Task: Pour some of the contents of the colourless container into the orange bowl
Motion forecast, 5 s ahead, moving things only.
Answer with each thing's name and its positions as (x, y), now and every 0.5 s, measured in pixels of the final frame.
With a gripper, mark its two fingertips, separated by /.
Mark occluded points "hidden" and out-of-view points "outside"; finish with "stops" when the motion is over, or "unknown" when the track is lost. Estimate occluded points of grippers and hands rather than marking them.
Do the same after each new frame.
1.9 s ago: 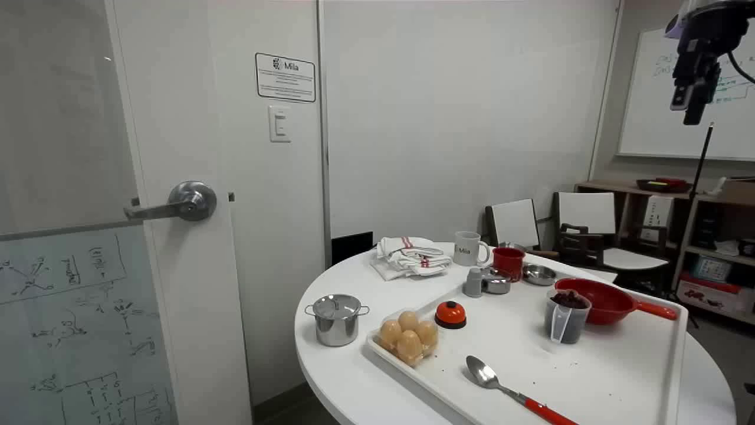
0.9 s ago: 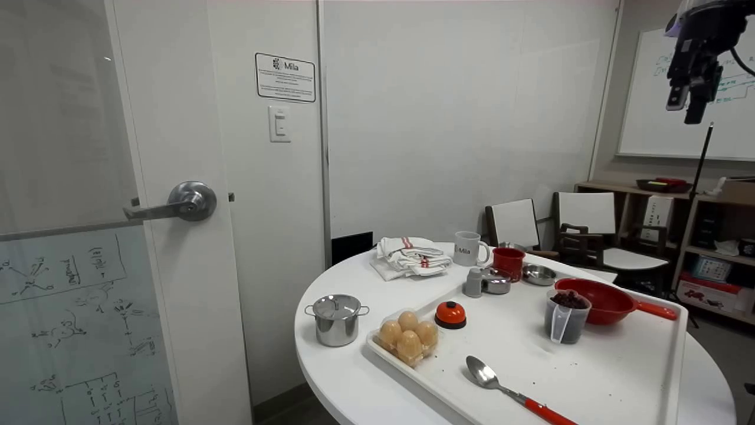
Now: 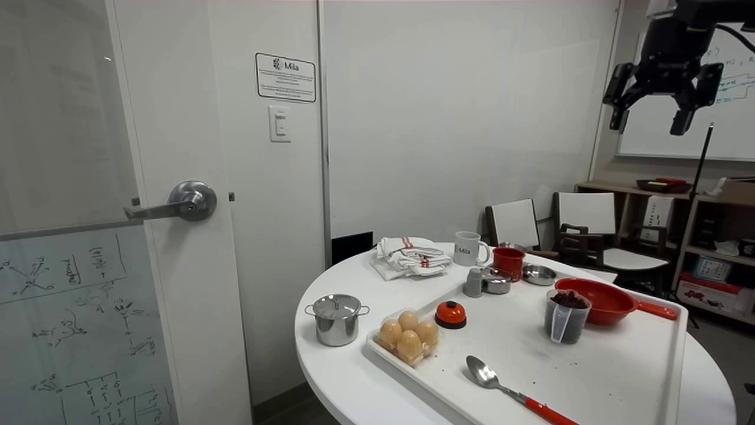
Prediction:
gripper: (672, 134)/(617, 133) (682, 147)/(625, 149) (662, 195)/(604, 203) (643, 230)/(583, 237) (649, 239)/(587, 249) (626, 268)/(567, 279) (617, 292)/(558, 296) (622, 310)/(564, 311) (630, 310)/(573, 311) (614, 308)/(561, 304) (599, 312)/(553, 303)

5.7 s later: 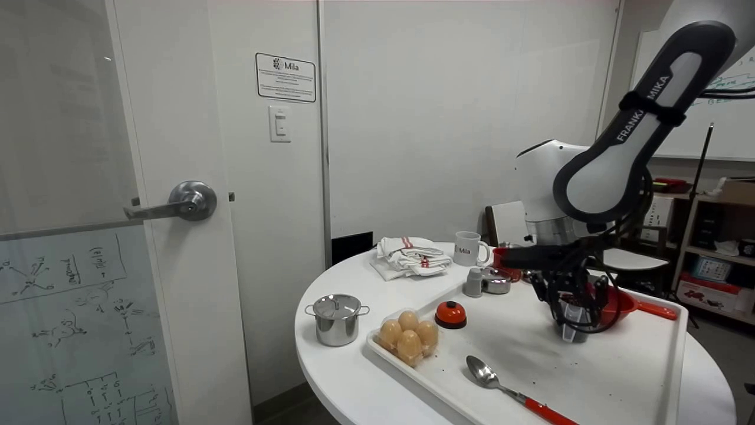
clear plastic measuring cup: (573, 316) (574, 316) (576, 313) (574, 288) (573, 284) (588, 294) (603, 296) (602, 288) (600, 279) (599, 271) (596, 257)
gripper: (592, 327)/(560, 320) (578, 326)/(565, 323) (577, 319)/(564, 316) (576, 289)/(562, 287) (578, 278)/(565, 276) (599, 285)/(584, 282) (616, 284)/(601, 280) (611, 291)/(596, 288) (603, 280)/(588, 277) (612, 257)/(599, 254) (613, 243)/(600, 240)

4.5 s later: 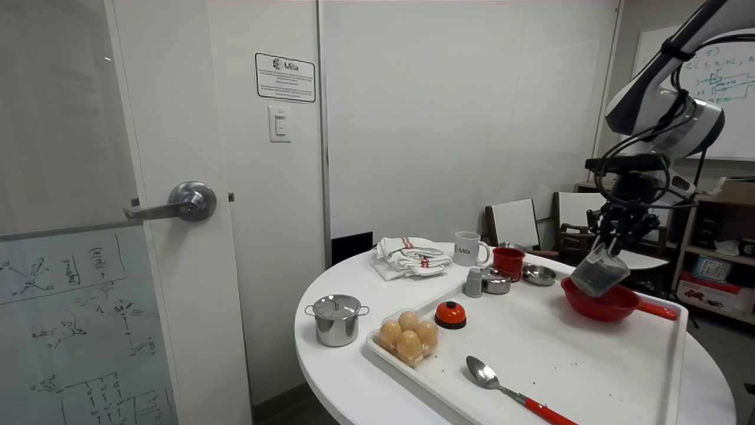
clear plastic measuring cup: (599, 272) (596, 258) (600, 245) (601, 241) (599, 243) (601, 257) (601, 262) (594, 270) (583, 286) (571, 299) (562, 303)
gripper: (612, 258)/(598, 255) (613, 244)/(600, 241) (622, 228)/(609, 225) (625, 223)/(612, 220) (624, 224)/(611, 221) (620, 241)/(605, 239) (618, 245)/(602, 245) (605, 258)/(589, 259) (587, 286)/(573, 287) (561, 305)/(550, 303) (540, 312)/(531, 308)

